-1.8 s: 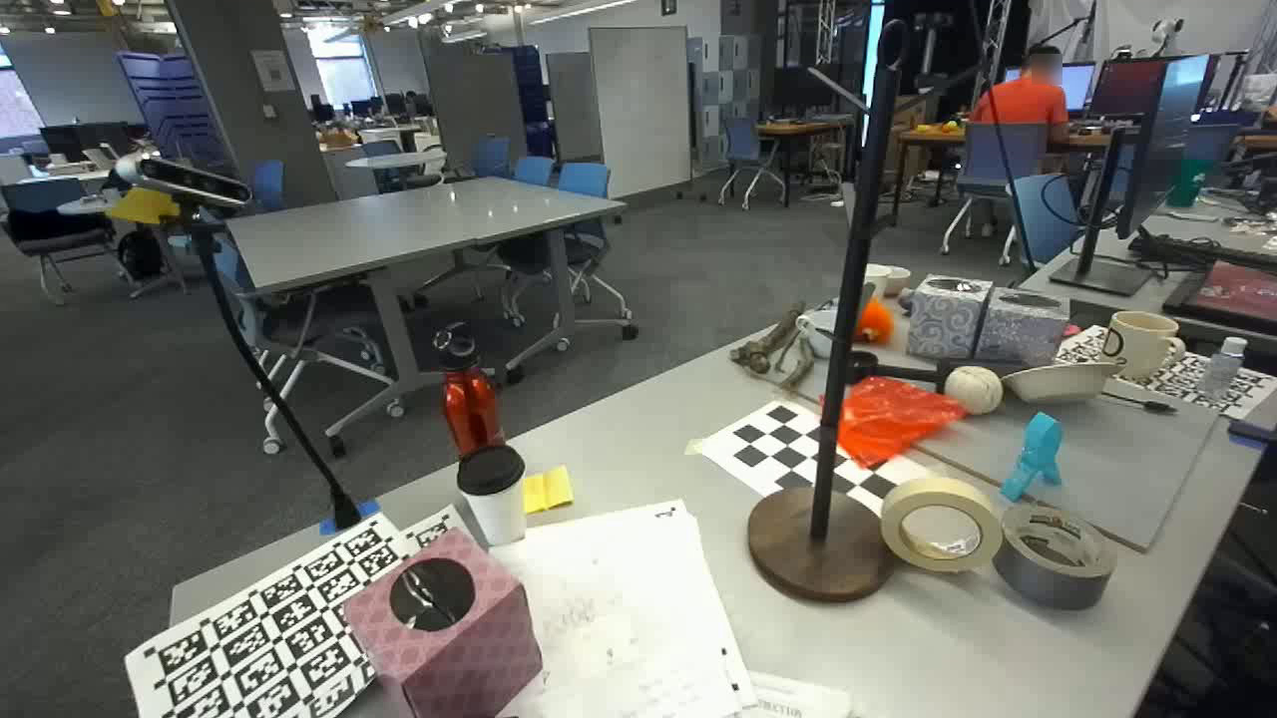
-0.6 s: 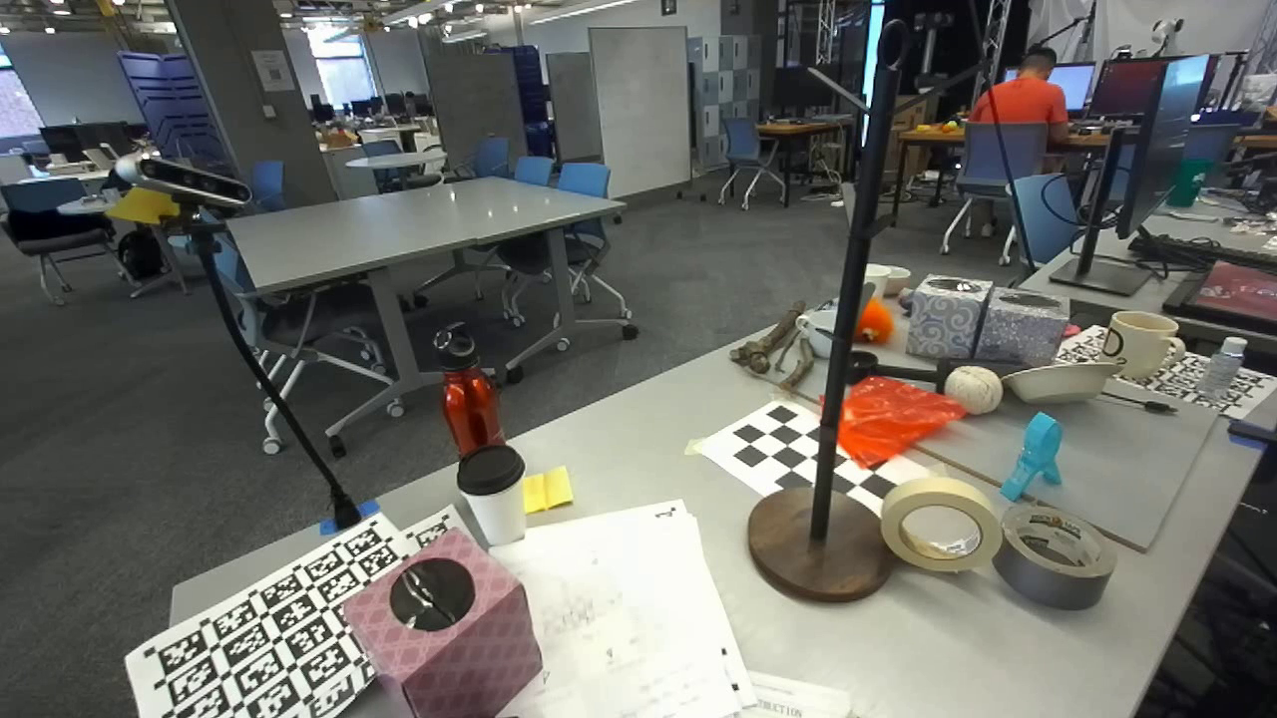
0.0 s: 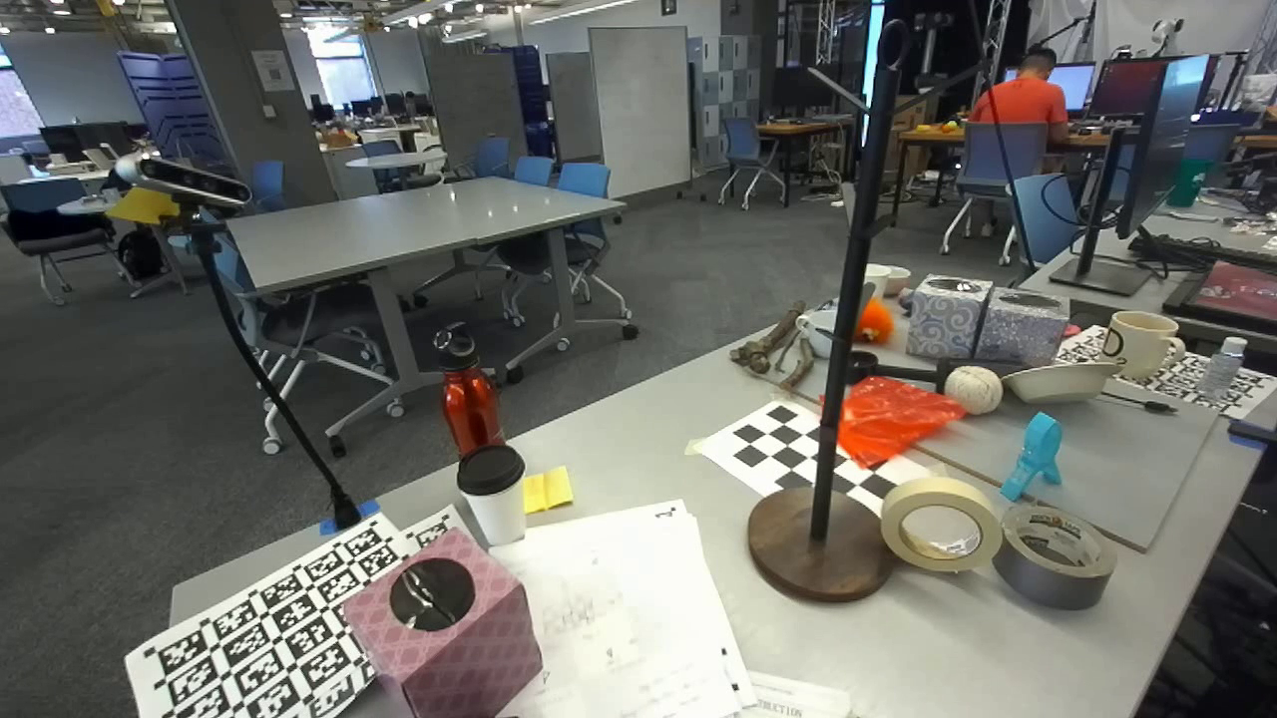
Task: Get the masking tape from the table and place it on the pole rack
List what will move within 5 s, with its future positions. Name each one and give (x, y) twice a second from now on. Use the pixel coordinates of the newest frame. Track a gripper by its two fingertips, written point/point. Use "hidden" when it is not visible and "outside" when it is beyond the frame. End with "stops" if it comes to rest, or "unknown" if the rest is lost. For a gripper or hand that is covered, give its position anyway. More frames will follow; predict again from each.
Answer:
gripper: outside outside outside/(1263, 343) outside outside/(1244, 434) (1203, 465)/(1193, 513) (1095, 457)/(1099, 509) (1066, 449)/(1069, 500) (1047, 443)/(1047, 495) (1031, 459)/(1032, 512) (1009, 468)/(1012, 520)

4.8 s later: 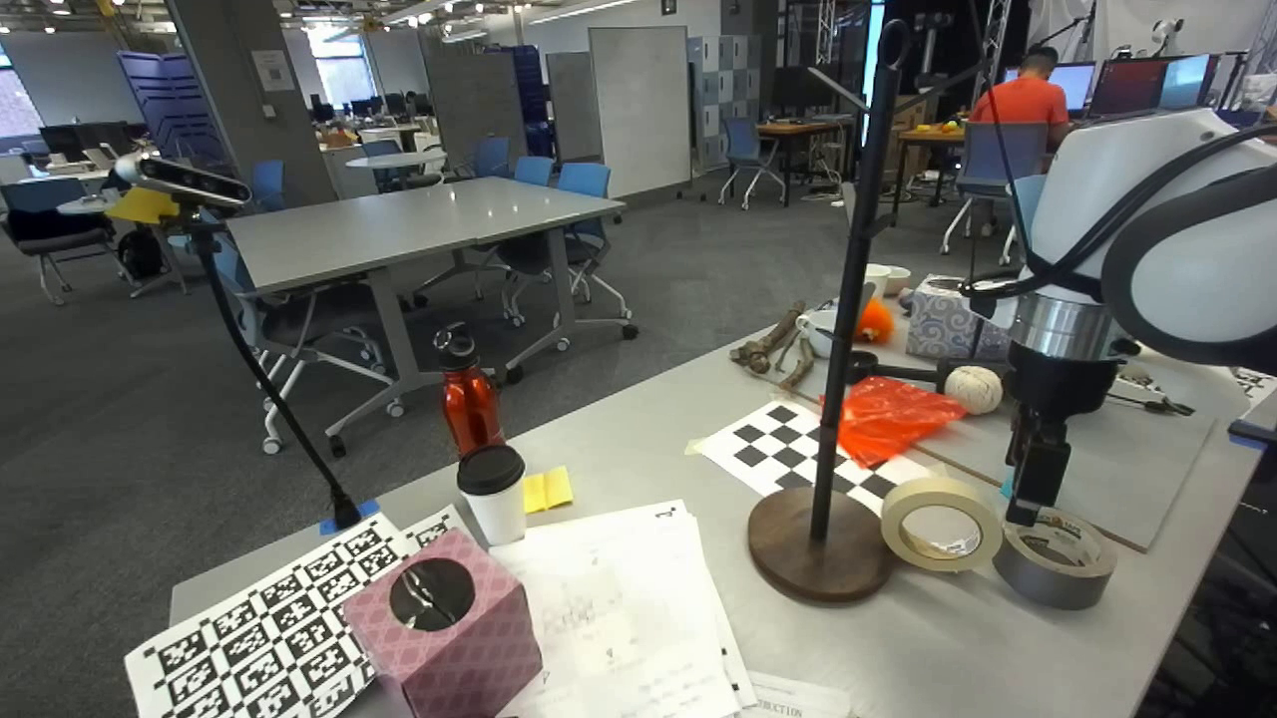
beige masking tape roll: (940, 525) (940, 520) (940, 516) (940, 510) (936, 477) (909, 385) (896, 331) (886, 316) (876, 301) (868, 299) (868, 319)
gripper: (1018, 465)/(1021, 518) (986, 465)/(986, 518) (967, 477)/(966, 515) (963, 485)/(963, 503) (963, 451)/(961, 467) (938, 363)/(934, 378) (928, 314)/(922, 329) (917, 281)/(910, 295) (910, 276)/(903, 291) (904, 285)/(897, 301) (902, 301)/(895, 317)

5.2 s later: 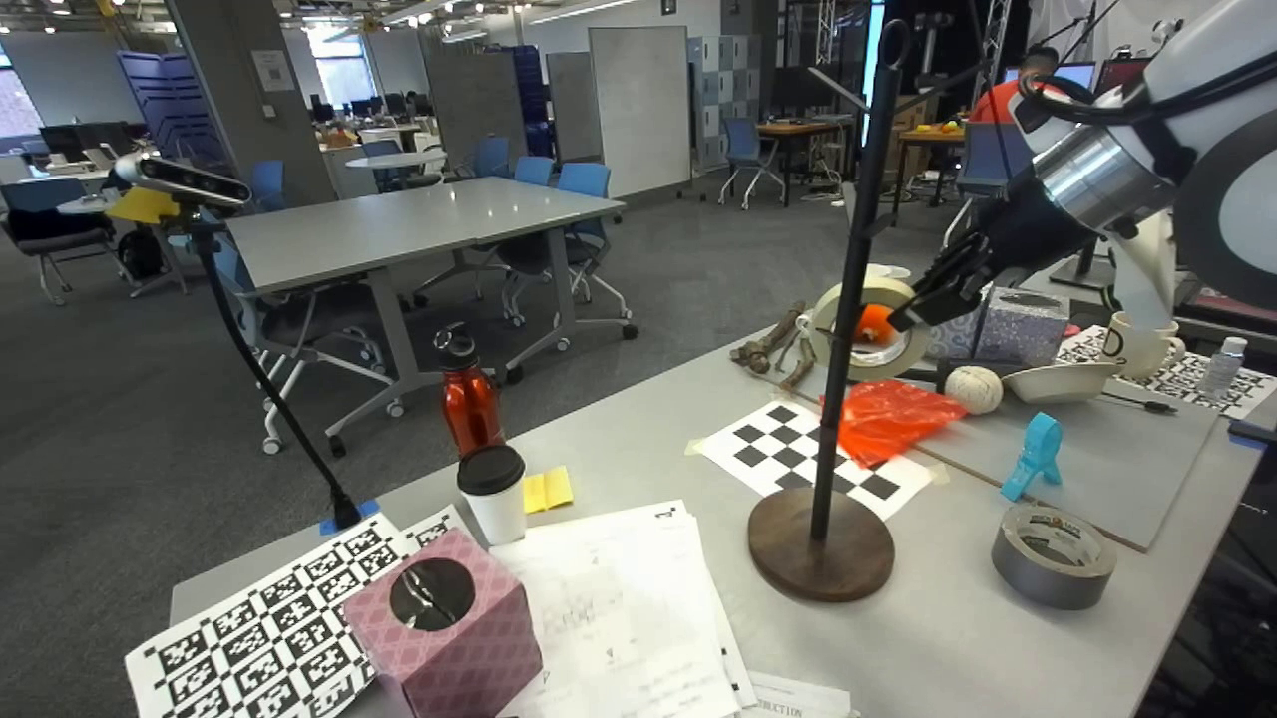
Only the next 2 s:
gripper: (904, 305)/(894, 324) (915, 292)/(890, 333) (937, 339)/(917, 375) (1015, 332)/(1004, 361) (1040, 333)/(1035, 364)

